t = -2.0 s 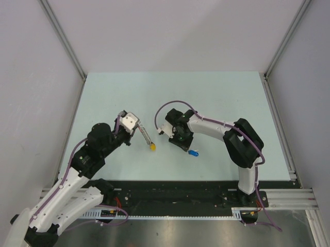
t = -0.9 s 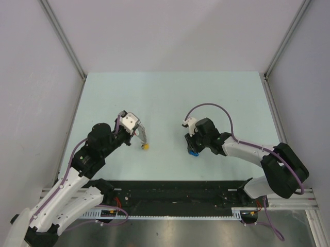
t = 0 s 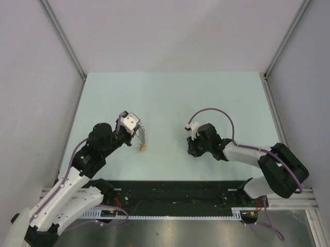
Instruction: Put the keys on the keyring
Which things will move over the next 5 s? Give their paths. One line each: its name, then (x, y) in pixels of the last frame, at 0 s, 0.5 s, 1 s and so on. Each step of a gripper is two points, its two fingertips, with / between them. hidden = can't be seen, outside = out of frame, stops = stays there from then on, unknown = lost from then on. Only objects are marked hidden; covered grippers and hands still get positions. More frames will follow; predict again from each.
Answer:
red-handled metal keyring holder with yellow tag: (141, 136) (144, 135) (145, 136) (144, 137) (154, 142) (167, 141) (170, 149) stops
key with blue tag: hidden hidden (192, 153) (191, 151) (186, 143) (188, 143) (182, 149) (179, 146) (177, 145) stops
robot's left gripper: (139, 125)/(139, 125) (139, 125)/(139, 125) (139, 125)/(139, 125) (140, 126)/(140, 126) (150, 132)/(150, 132) (165, 136)/(165, 136) (170, 140)/(170, 140) stops
robot's right gripper: (188, 151)/(190, 150) (188, 150)/(189, 149) (188, 151)/(189, 150) (189, 149)/(189, 149) (188, 139)/(188, 139) (189, 138)/(189, 138) (182, 146)/(182, 146) (179, 143)/(179, 143) (177, 140)/(177, 140) stops

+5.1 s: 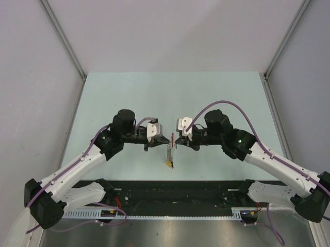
key with blue tag: (176, 146) (176, 146) (176, 146) (175, 146) (175, 146) (175, 146) (175, 147) (175, 148) (174, 147) (174, 148) (169, 153)
robot's right gripper: (176, 142)/(176, 142) (175, 142)/(175, 142) (175, 142)/(175, 142) (175, 142)/(175, 142) (175, 142)/(175, 142) (175, 142)/(175, 142) (174, 143)/(174, 143) (174, 144)/(174, 144) (173, 143)/(173, 140) (179, 142)/(180, 137) (186, 141)/(188, 137)

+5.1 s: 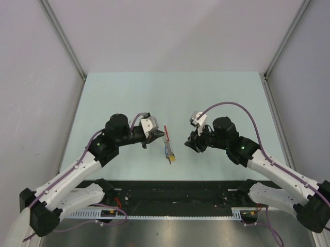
red-handled metal keyring holder with yellow tag: (168, 143) (139, 135) (131, 136) (126, 134) (123, 132) (126, 134) (130, 133) (148, 132) (163, 130) (164, 137) (166, 145)
key with blue tag: (168, 155) (168, 154) (168, 154) (168, 154) (168, 154) (168, 154) (170, 147) (175, 130) (181, 117) (178, 123) (175, 129)
robot's left gripper: (164, 134)/(164, 134) (137, 126)/(137, 126) (123, 122)/(123, 122) (119, 121)/(119, 121) (119, 121)/(119, 121) (120, 121)/(120, 121) (123, 122)/(123, 122) (143, 125)/(143, 125) (159, 119)/(159, 119) (163, 127)/(163, 127) (167, 135)/(167, 135)
robot's right gripper: (185, 143)/(188, 139) (174, 151)/(178, 146) (159, 153)/(163, 150) (163, 152)/(166, 150) (163, 155)/(166, 153) (165, 153)/(166, 153) (167, 148)/(167, 148) (175, 124)/(175, 124) (182, 114)/(182, 114) (180, 126)/(180, 126) (175, 128)/(175, 128)

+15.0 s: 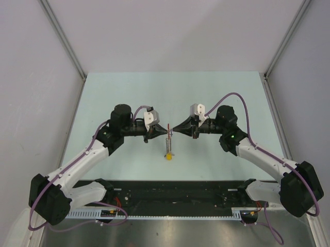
red-handled metal keyring holder with yellow tag: (169, 142) (169, 141) (169, 141) (169, 141) (169, 141) (169, 140) (169, 140) (169, 140) (169, 138) (169, 136) (168, 134)
robot's left gripper: (168, 132)/(168, 132) (168, 131)/(168, 131) (168, 131)/(168, 131) (168, 131)/(168, 131) (168, 131)/(168, 131) (168, 132)/(168, 132) (168, 132)/(168, 132) (168, 132)/(168, 132) (167, 128)/(167, 128) (167, 126)/(167, 126) (167, 125)/(167, 125)

